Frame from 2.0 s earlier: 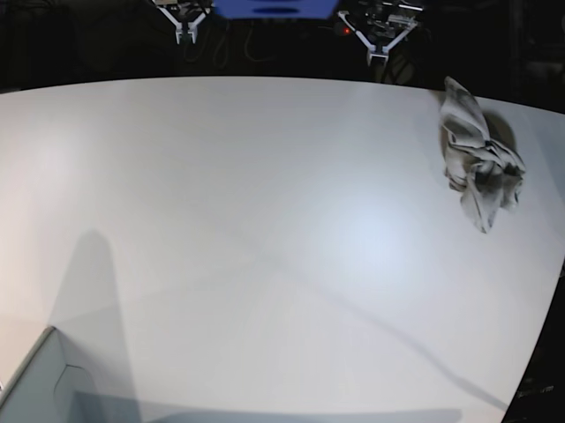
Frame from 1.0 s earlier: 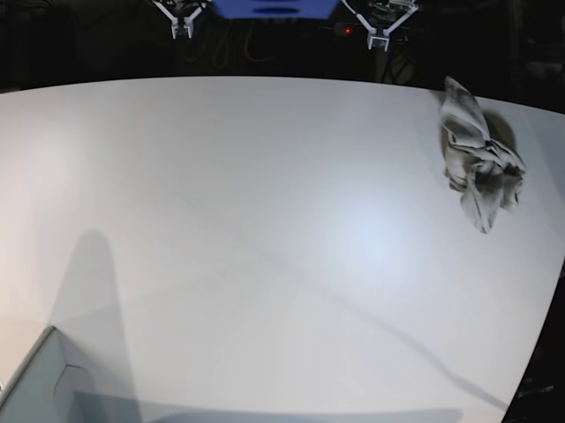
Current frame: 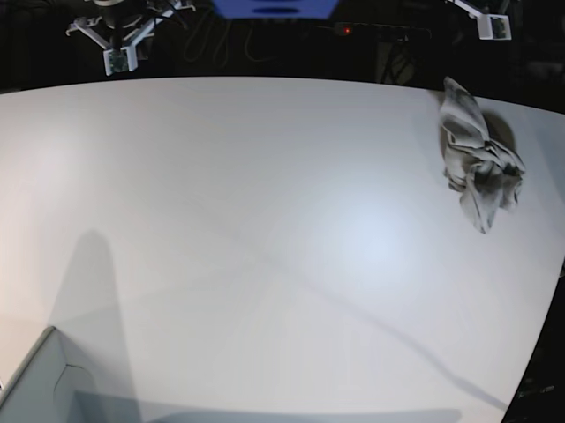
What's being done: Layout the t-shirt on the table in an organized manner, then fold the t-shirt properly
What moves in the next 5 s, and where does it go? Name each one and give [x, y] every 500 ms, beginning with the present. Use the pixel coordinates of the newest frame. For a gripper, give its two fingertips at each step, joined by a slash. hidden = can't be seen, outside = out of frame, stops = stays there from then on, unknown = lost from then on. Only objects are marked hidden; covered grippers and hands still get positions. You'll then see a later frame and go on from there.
light grey t-shirt: [478, 160] [478, 160] [478, 160] [480, 159] [459, 158] [403, 155] [347, 152] [326, 149] [320, 145] [316, 157] [306, 218]
robot's left gripper: [452, 37]/[451, 37] [512, 83]/[487, 91] [560, 134]/[543, 155] [538, 150]/[527, 168] [507, 166]/[505, 167] [389, 192]/[386, 193] [391, 175]/[389, 176] [363, 166]/[360, 167] [364, 166]/[362, 167] [368, 166]/[365, 167] [424, 174]/[422, 175]
robot's right gripper: [146, 52]/[145, 52] [189, 73]/[180, 76] [223, 82]/[197, 92] [219, 92]/[194, 101] [218, 126]/[193, 135] [241, 192]/[216, 208] [296, 182]/[257, 208] [328, 168]/[293, 197] [314, 177]/[279, 204] [290, 184]/[289, 185] [195, 266]/[193, 267]

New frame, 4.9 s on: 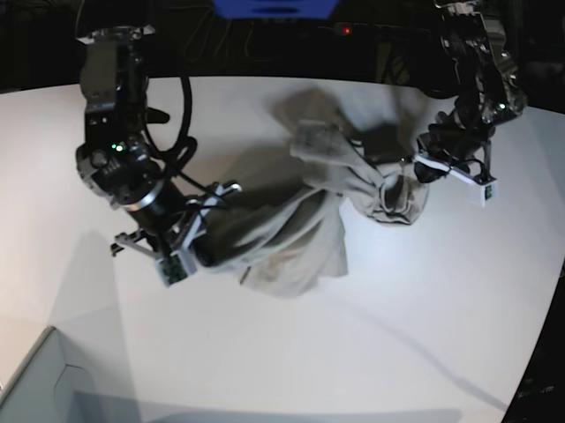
light grey t-shirt: [312, 213] [266, 251] [243, 249] [224, 240] [213, 232] [208, 227] [226, 237] [254, 243] stops
robot's left gripper: [425, 173]/[423, 174] [449, 199]/[449, 199] [448, 197]/[448, 197] [448, 234]/[436, 246] [418, 248]/[409, 261] [347, 264]/[329, 278] [351, 271]/[350, 272] [455, 240]/[455, 240] [484, 189]/[484, 189] [455, 202]/[445, 221] [429, 227]/[427, 232]
robot's right gripper: [210, 258]/[209, 259] [141, 289]/[139, 289] [117, 256]/[115, 256] [96, 199]/[95, 199] [60, 169]/[59, 169] [61, 170]/[60, 169] [61, 167]/[60, 167] [58, 190]/[57, 190] [78, 171]/[77, 171] [78, 173]/[76, 173] [78, 160]/[77, 160]

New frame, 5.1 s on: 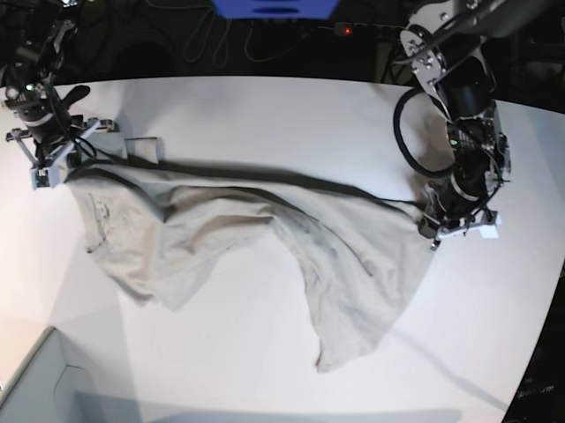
light grey t-shirt: [254, 240] [277, 224] [278, 220] [268, 223] stops
robot's left gripper: [429, 229]/[428, 230] [483, 205]/[483, 206] [511, 228]/[511, 229] [466, 265]/[466, 266] [467, 259]/[460, 273] [464, 244]/[456, 259] [461, 241]/[454, 256] [460, 227]/[455, 244] [463, 236]/[459, 253] [453, 242]/[450, 258] [464, 251]/[463, 252]
robot's right gripper: [78, 162]/[77, 162] [72, 167]/[71, 167] [83, 200]/[81, 201] [91, 246]/[90, 246] [96, 238]/[95, 238] [97, 233]/[96, 233] [95, 233]/[94, 233] [96, 233]/[95, 233] [96, 228]/[95, 228] [94, 222]/[93, 222] [91, 226]/[90, 226]

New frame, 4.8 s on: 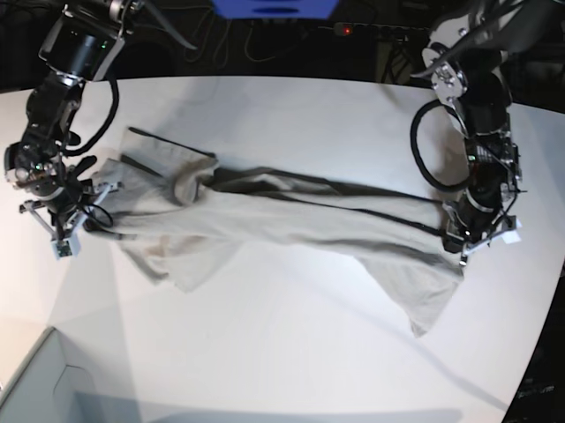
light grey t-shirt: [264, 222] [267, 222] [270, 222] [273, 222] [275, 222] [277, 220] [281, 206] [284, 195] [282, 175] [275, 205] [267, 249]
robot's left gripper: [453, 248]/[453, 249] [485, 237]/[485, 238] [486, 228]/[485, 229] [483, 225]/[482, 226] [482, 218]/[482, 219] [481, 208]/[481, 209] [479, 190]/[479, 190] [514, 169]/[514, 170] [507, 129]/[507, 129] [508, 135]/[508, 136] [503, 287]/[502, 287]
robot's right gripper: [92, 223]/[91, 223] [87, 228]/[86, 228] [83, 237]/[56, 240] [126, 156]/[98, 159] [148, 150]/[120, 152] [145, 154]/[143, 155] [90, 162]/[89, 162] [46, 148]/[45, 148] [56, 97]/[54, 97] [55, 100]/[54, 100] [21, 235]/[20, 234]

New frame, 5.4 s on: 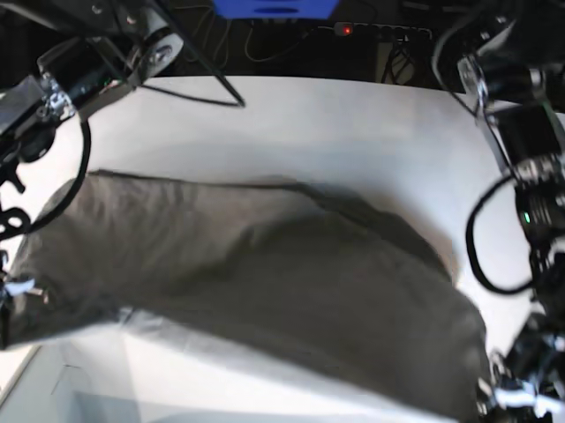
light grey t-shirt: [260, 284] [236, 343] [231, 372] [256, 355] [282, 338] [290, 324] [294, 311] [296, 306] stops
robot's left gripper: outside outside outside outside outside outside [515, 391]/[511, 419] [500, 274]/[492, 301] [496, 233]/[483, 258] [464, 233]/[451, 258] [446, 239]/[445, 240]
robot's right gripper: [2, 340]/[1, 340] outside outside outside outside outside outside [135, 381]/[101, 385] [111, 259]/[86, 263] [140, 229]/[110, 231] [167, 236]/[138, 236]

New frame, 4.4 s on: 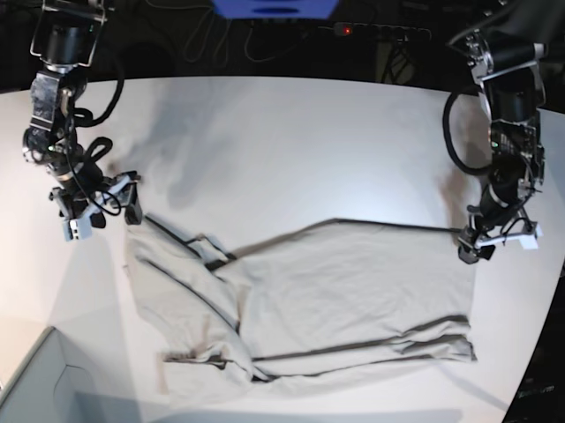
light grey t-shirt: [296, 306] [296, 305] [297, 304] [298, 268] [296, 251] [292, 255] stops
robot's left gripper: [479, 231]/[465, 255] [447, 239]/[445, 242] [453, 242]/[453, 242] [509, 227]/[509, 228] [503, 213]/[502, 213] [460, 265]/[457, 268] [486, 248]/[466, 271] [483, 248]/[459, 266] [495, 244]/[466, 256] [483, 239]/[461, 248] [468, 246]/[446, 253]
robot's right gripper: [138, 222]/[107, 225] [162, 228]/[134, 229] [158, 241]/[156, 241] [99, 198]/[96, 199] [108, 211]/[106, 212] [135, 249]/[122, 254] [127, 256]/[99, 265] [128, 224]/[100, 232] [115, 218]/[88, 224] [116, 212]/[89, 218] [117, 208]/[89, 214]

